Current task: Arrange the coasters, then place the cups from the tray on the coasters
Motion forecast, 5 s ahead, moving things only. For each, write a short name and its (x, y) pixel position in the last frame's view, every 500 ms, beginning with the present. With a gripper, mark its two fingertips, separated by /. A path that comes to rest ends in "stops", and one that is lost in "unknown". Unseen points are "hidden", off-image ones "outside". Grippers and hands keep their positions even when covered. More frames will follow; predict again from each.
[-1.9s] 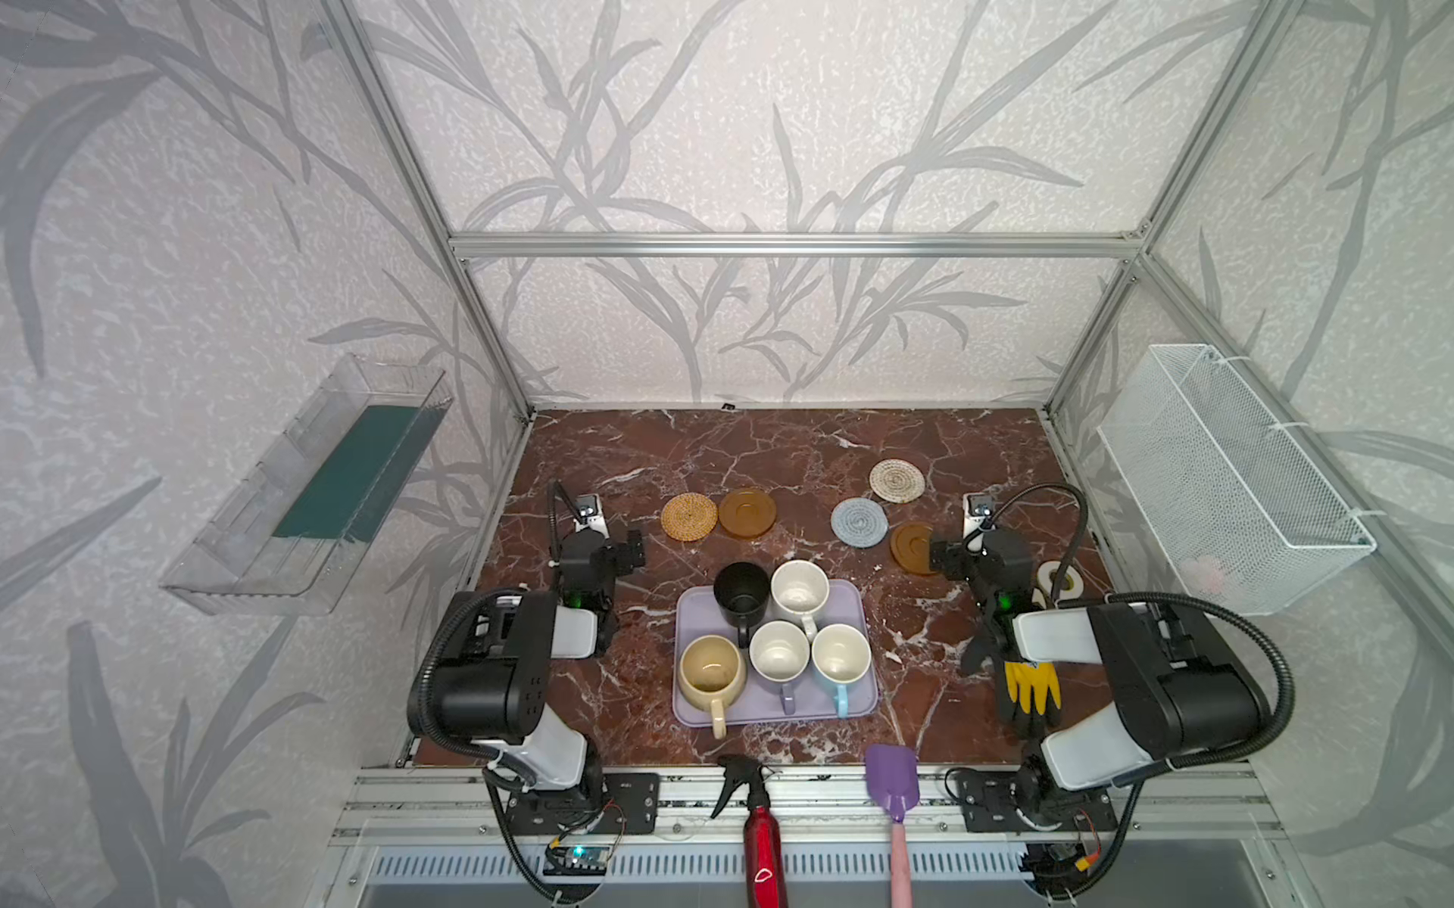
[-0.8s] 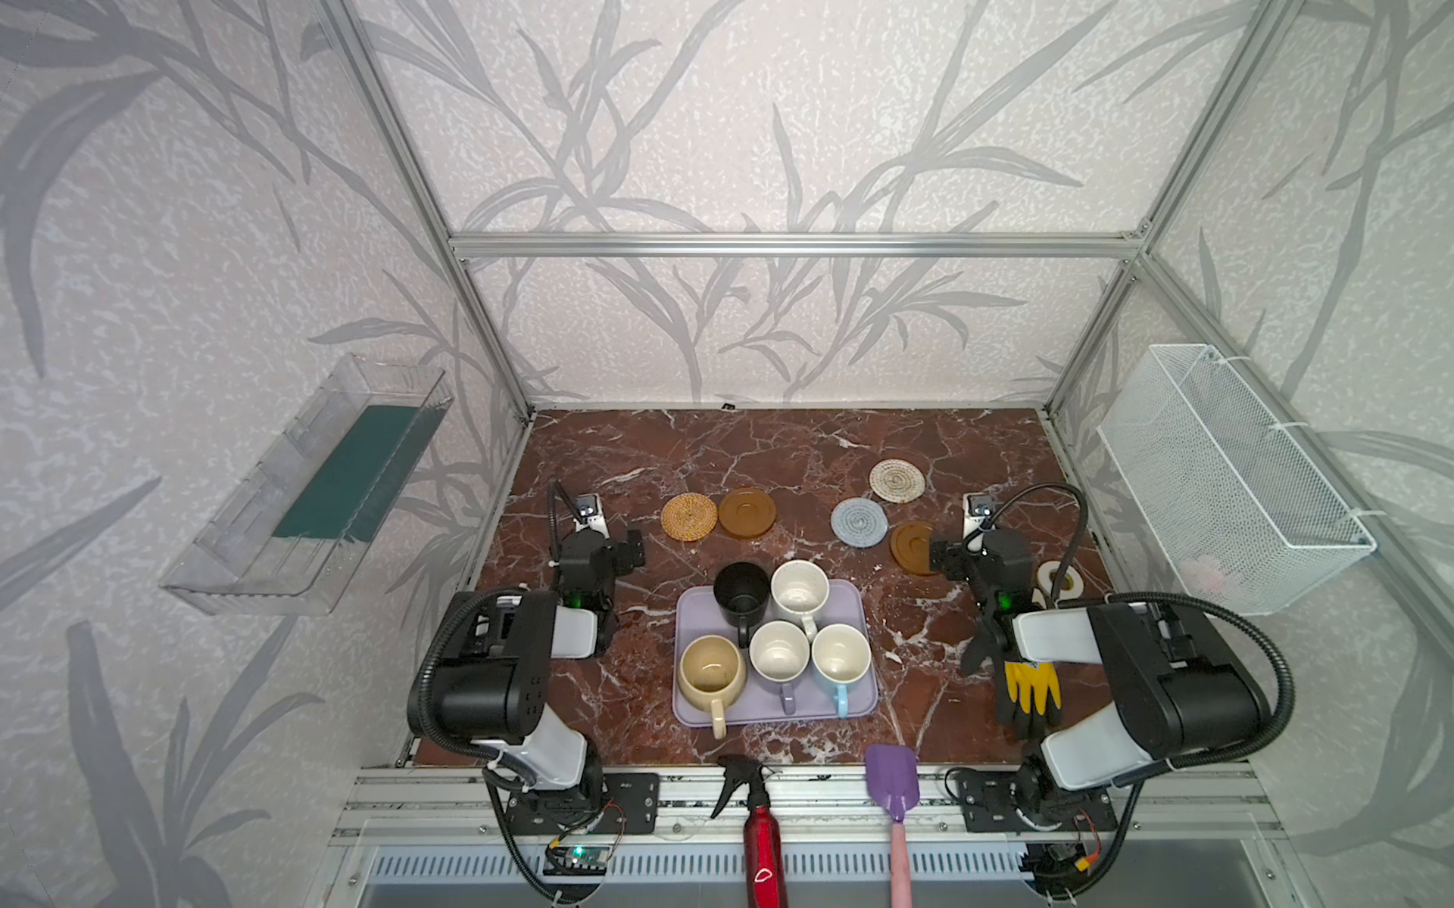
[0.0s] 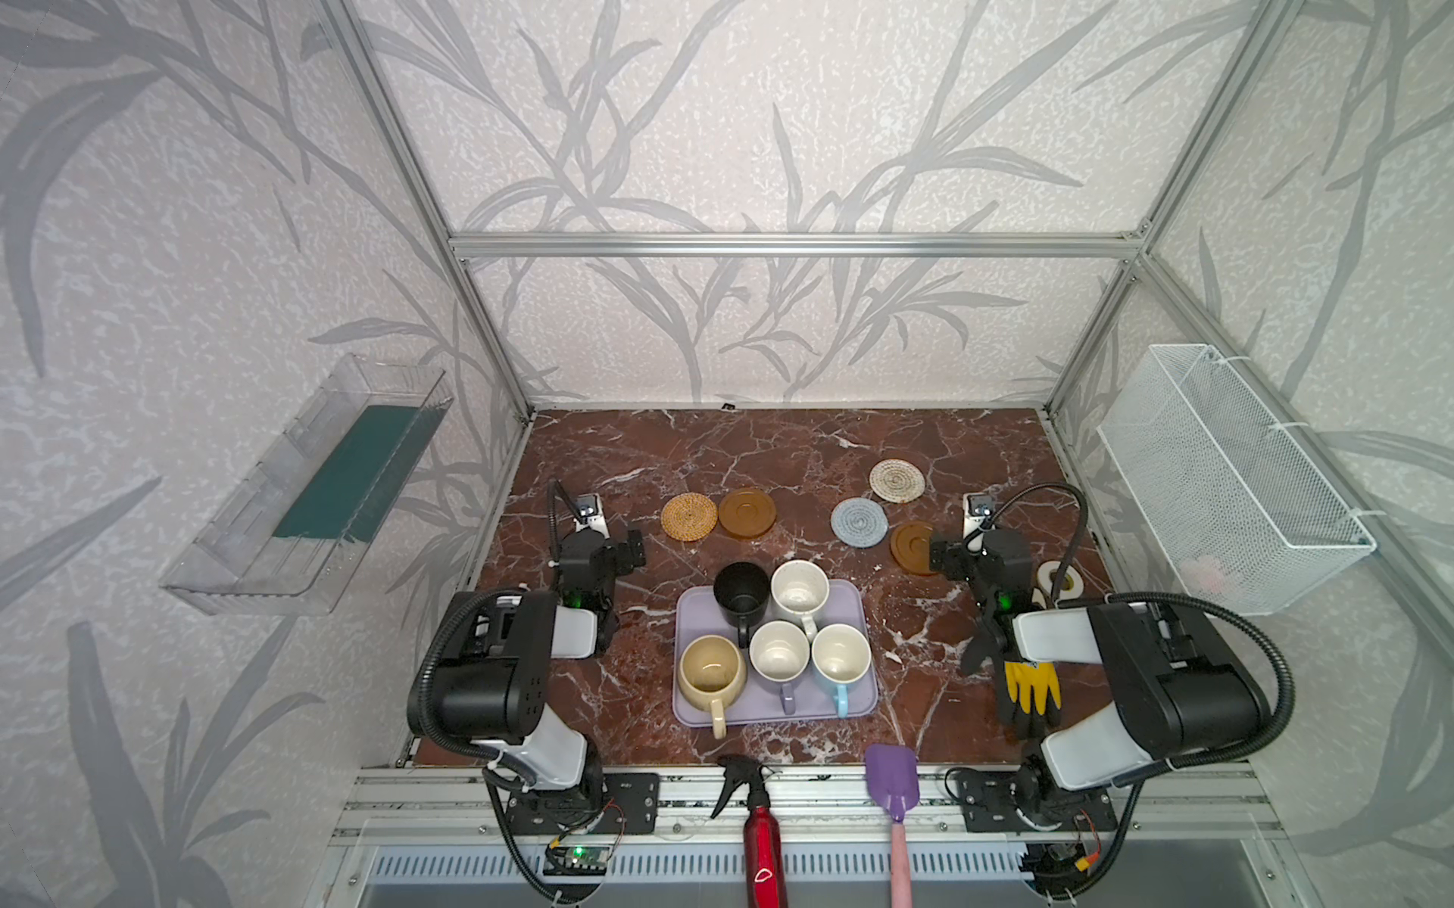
tan woven coaster: (688, 515) (688, 515) (688, 515) (688, 515) (688, 515) (688, 515) (687, 517) (675, 527) (660, 538) stops
robot's left gripper: (573, 532)/(628, 525) (558, 521)/(617, 510) (563, 504)/(613, 476) (611, 501)/(656, 473) (642, 512)/(684, 496) (656, 512)/(687, 505) (657, 520)/(688, 515) (646, 528)/(671, 526) (624, 549)/(650, 545) (629, 537)/(655, 532) (629, 506)/(673, 496)
robot's right gripper: (937, 530)/(993, 526) (943, 523)/(1001, 519) (936, 510)/(993, 506) (880, 497)/(931, 488) (809, 497)/(859, 480) (781, 505)/(829, 490) (774, 510)/(821, 497) (777, 520)/(824, 507) (782, 523)/(829, 511) (783, 520)/(830, 507) (789, 509)/(838, 496)

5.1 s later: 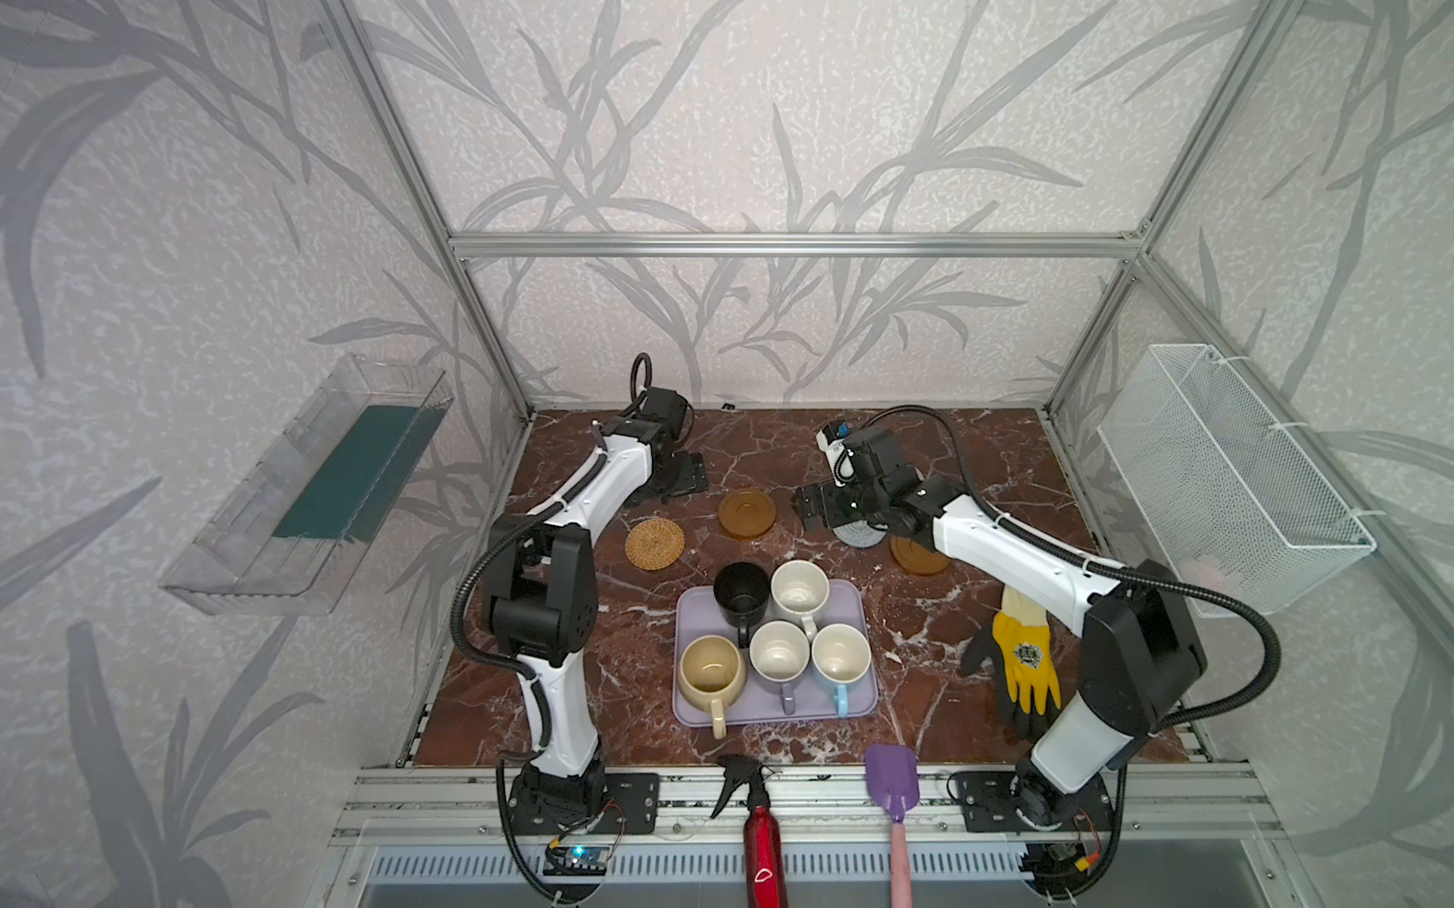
robot's left gripper: (645, 497)/(696, 485) (699, 503)/(735, 497) (714, 517)/(738, 514) (717, 520)/(732, 518) (706, 525)/(721, 524) (700, 538)/(715, 538) (699, 536)/(715, 535) (692, 507)/(713, 507) (694, 513)/(711, 514) (695, 526)/(708, 525) (697, 539)/(708, 539)

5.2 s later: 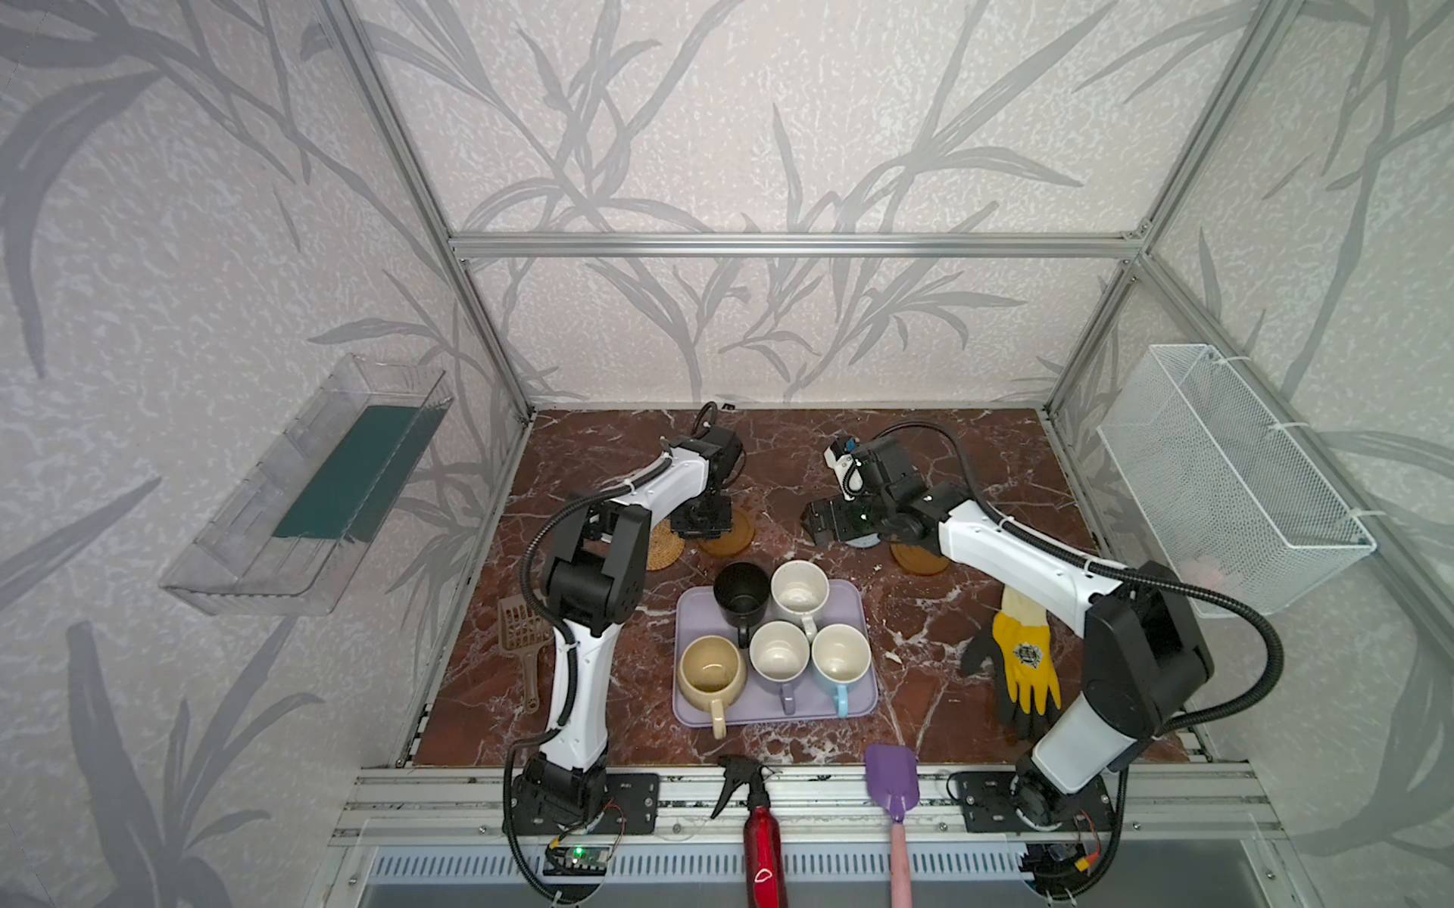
blue-grey woven coaster: (859, 522) (859, 522) (859, 522) (859, 522) (859, 522) (856, 521) (840, 517) (820, 515) (810, 515) stops
robot's left gripper: (696, 539)/(708, 539) (696, 536)/(714, 536) (689, 509)/(728, 506) (710, 463)/(756, 442) (733, 469)/(775, 450) (735, 476)/(777, 459) (730, 481)/(772, 465) (716, 479)/(758, 462) stops
robot's right gripper: (802, 521)/(850, 509) (802, 521)/(851, 509) (809, 514)/(859, 503) (847, 513)/(888, 509) (859, 520)/(890, 518) (856, 527)/(883, 526) (838, 529)/(861, 526) (816, 534)/(836, 529) (791, 539)/(811, 533) (793, 536)/(815, 529) (797, 503)/(836, 494)

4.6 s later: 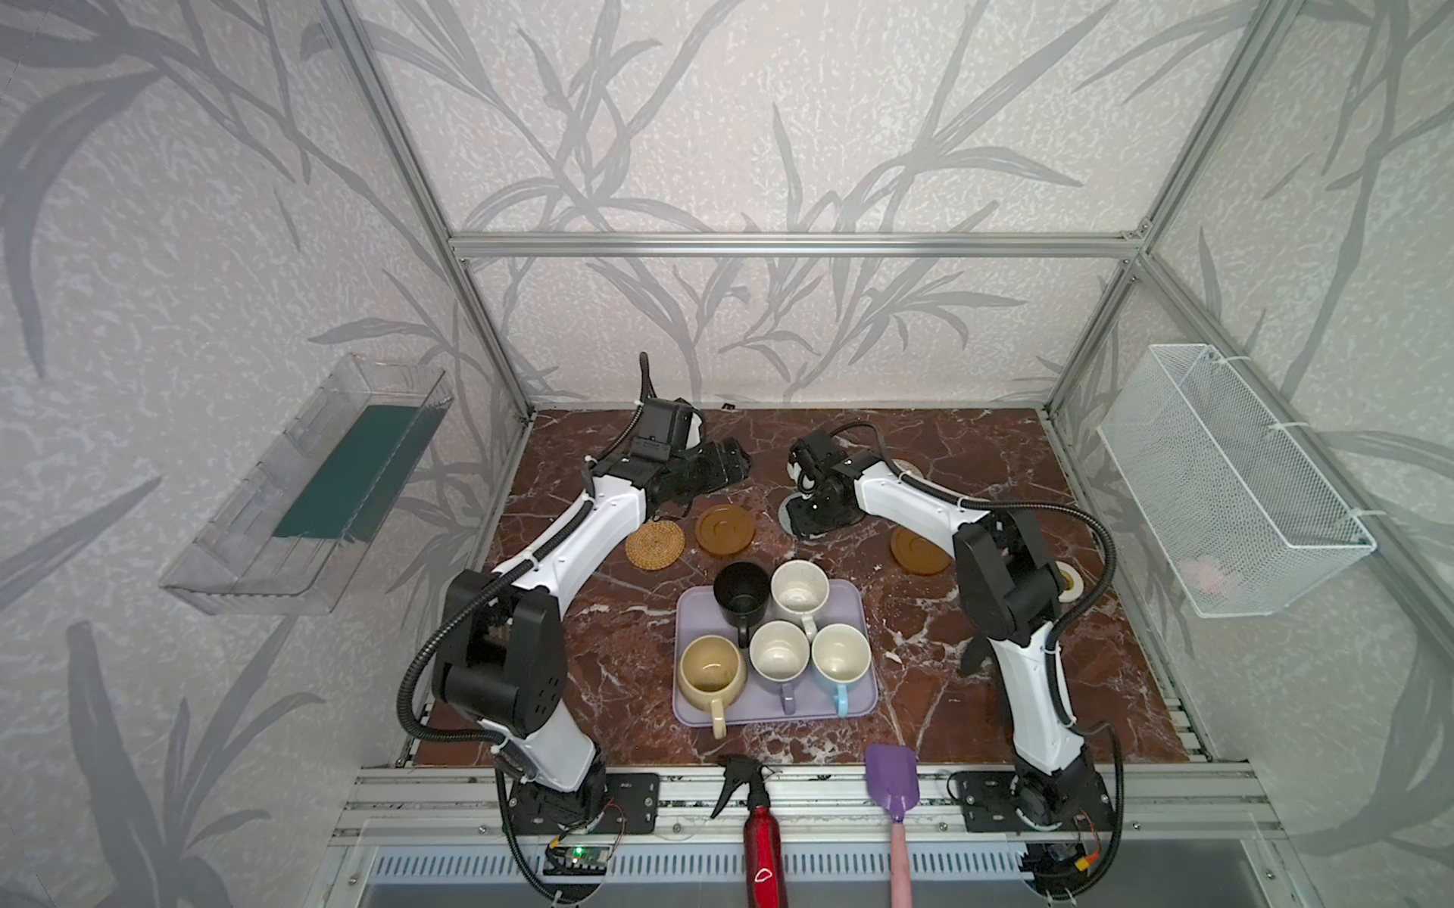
cream patterned coaster: (897, 481) (897, 481) (897, 481) (897, 481) (897, 481) (897, 481) (897, 481) (896, 483) (883, 498) (874, 513) (873, 520)
robot's left gripper: (710, 480)/(752, 462) (715, 477)/(756, 459) (723, 491)/(764, 473) (723, 488)/(764, 470) (727, 487)/(770, 470) (740, 478)/(784, 462) (743, 478)/(785, 463) (745, 478)/(787, 463) (752, 478)/(794, 464) stops
robot's right gripper: (793, 530)/(819, 522) (799, 504)/(837, 496) (801, 515)/(831, 508) (799, 524)/(830, 516) (801, 499)/(849, 487) (856, 485)/(905, 479) (867, 475)/(896, 471) (868, 480)/(890, 478) (853, 500)/(873, 497) (849, 517)/(868, 515) (845, 528)/(864, 526)

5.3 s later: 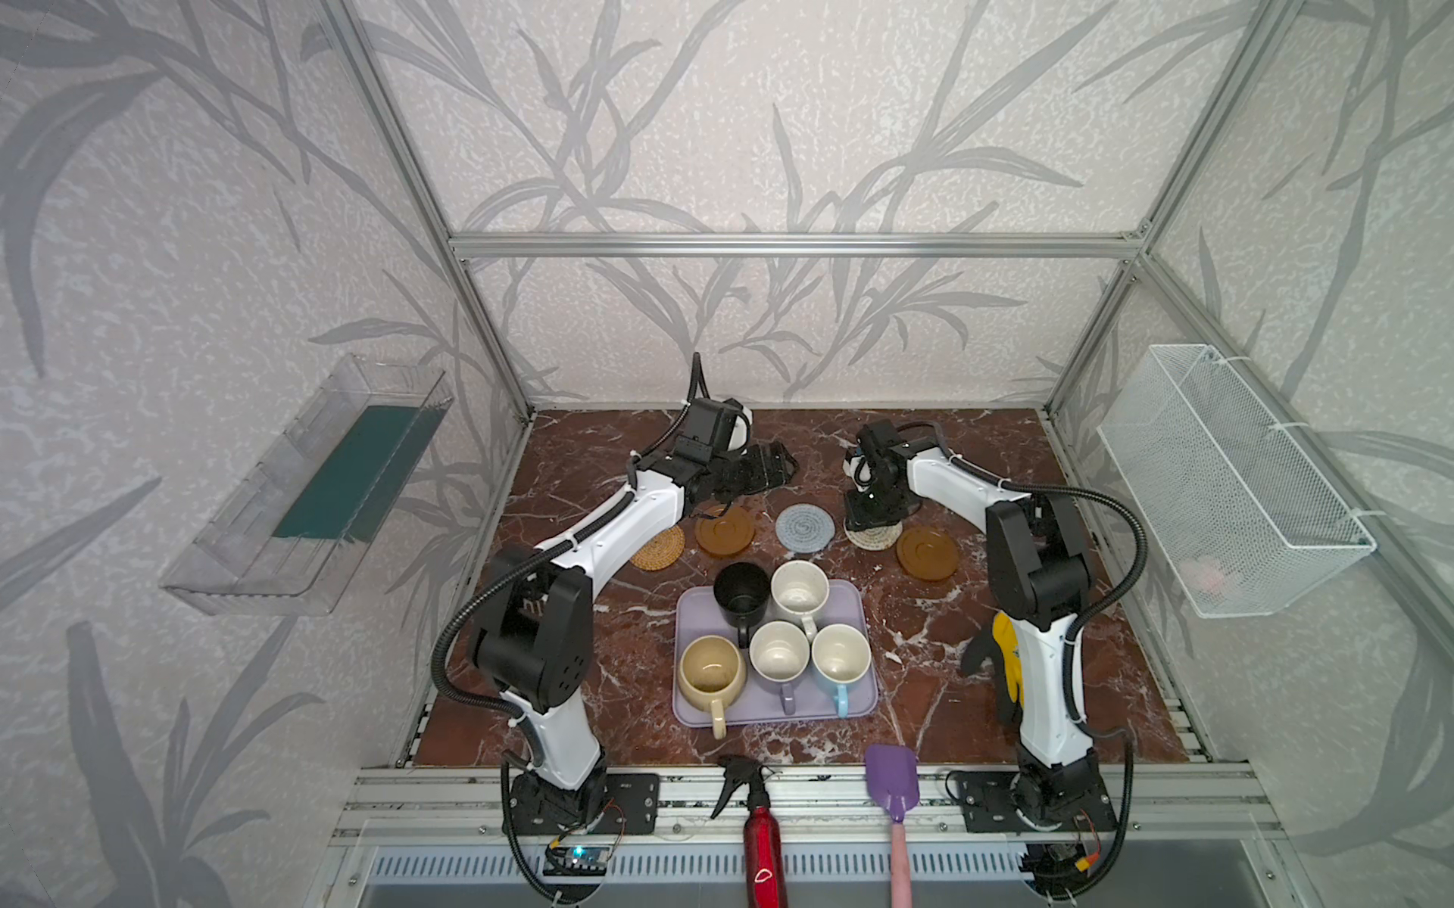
robot's left gripper: (758, 480)/(800, 467) (758, 476)/(803, 462) (783, 472)/(832, 465) (827, 488)/(880, 495) (824, 486)/(878, 495) (826, 482)/(880, 490) (826, 480)/(880, 488) (821, 481)/(874, 487) stops
robot's right gripper: (844, 528)/(864, 526) (846, 521)/(870, 517) (870, 540)/(921, 532) (910, 568)/(965, 571) (924, 552)/(964, 556) (928, 552)/(961, 555) (933, 548)/(962, 550) (947, 540)/(975, 541) (947, 530)/(973, 531) (946, 527)/(972, 528) (942, 506)/(980, 508)

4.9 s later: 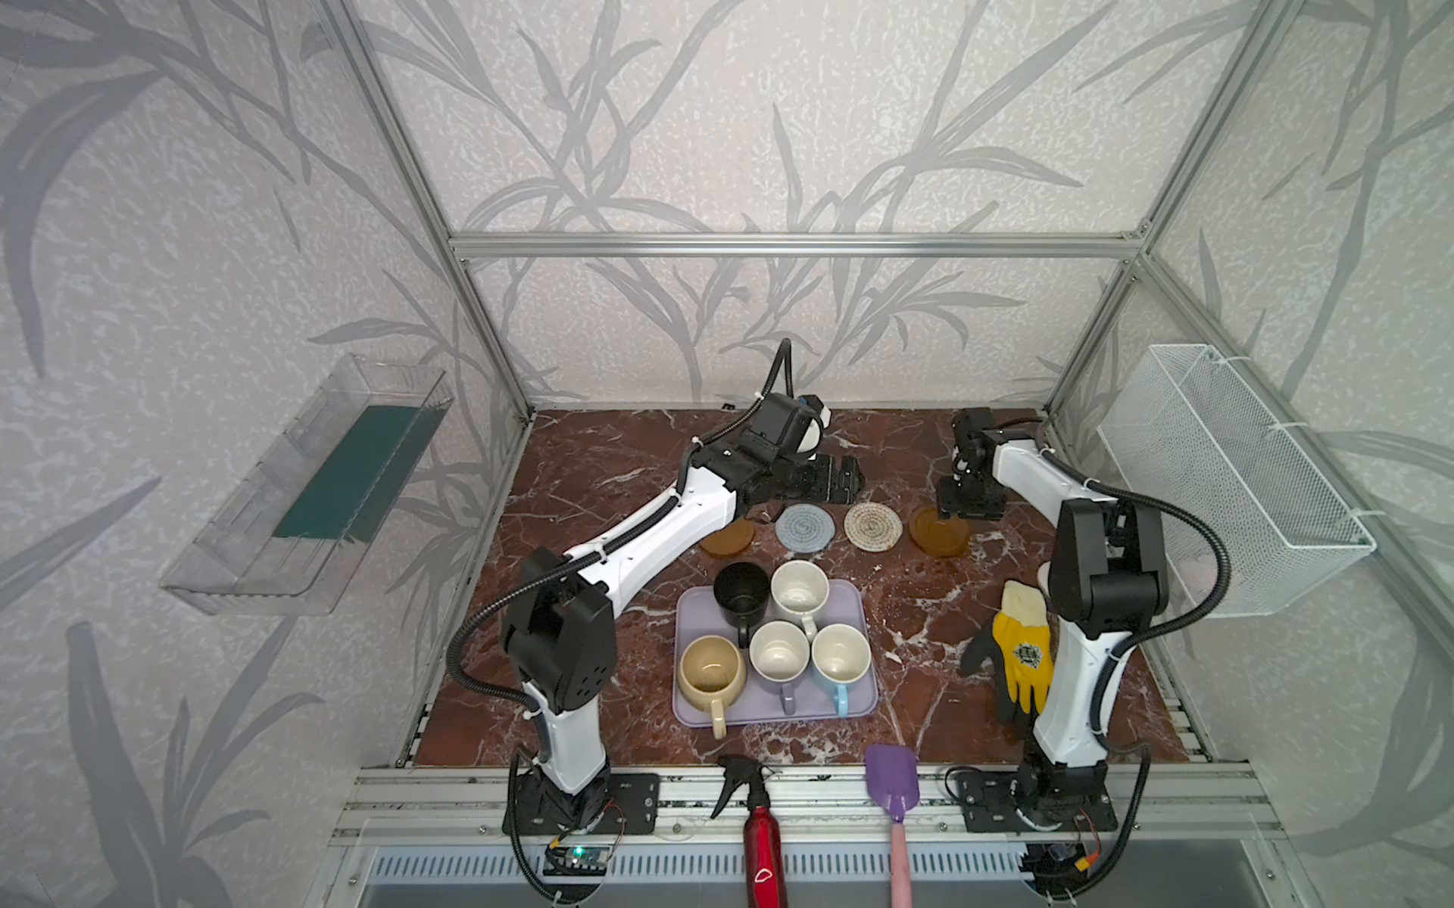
robot's left gripper: (813, 479)/(865, 483) (802, 461)/(856, 462) (769, 457)/(826, 457) (720, 521)/(780, 518) (694, 589)/(746, 583) (719, 613)/(753, 611) (728, 619)/(754, 617) (727, 625)/(752, 624) stops
robot's right gripper: (944, 515)/(977, 517) (914, 486)/(970, 482) (898, 501)/(953, 486) (852, 536)/(901, 521) (812, 563)/(858, 546) (809, 576)/(856, 561) (807, 581)/(853, 566) stops

